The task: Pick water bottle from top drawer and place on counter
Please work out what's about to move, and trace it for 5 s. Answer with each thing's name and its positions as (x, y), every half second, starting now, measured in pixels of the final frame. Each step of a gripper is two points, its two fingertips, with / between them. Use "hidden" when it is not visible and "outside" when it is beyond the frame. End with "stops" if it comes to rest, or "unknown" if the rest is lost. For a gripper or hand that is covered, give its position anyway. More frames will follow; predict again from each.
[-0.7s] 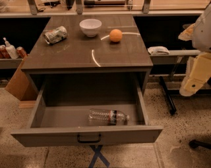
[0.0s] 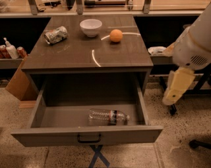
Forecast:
robot gripper with yellow fingers: (167, 102)/(167, 92) (160, 105)/(159, 96) (152, 108)/(150, 99) (141, 112)/(140, 104) (130, 116)/(130, 108) (127, 116)/(127, 108) (120, 116)/(121, 108) (114, 117)/(115, 109) (111, 120)/(112, 111) (107, 124)/(109, 114) (106, 123)/(108, 113)

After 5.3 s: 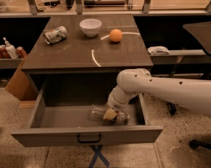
clear plastic water bottle: (109, 114) (114, 109) (125, 96) (133, 86) (133, 85) (136, 69) (137, 50) (129, 44) (120, 42) (115, 42) (111, 42)
robot gripper with yellow fingers: (105, 119)/(107, 111) (111, 113)/(113, 105) (122, 101)/(125, 92) (130, 90)/(133, 80) (129, 89)/(133, 79) (132, 74)/(135, 63) (134, 56)/(137, 44) (126, 49)/(129, 38) (116, 47)/(119, 36) (111, 47)/(114, 37) (108, 48)/(111, 37)

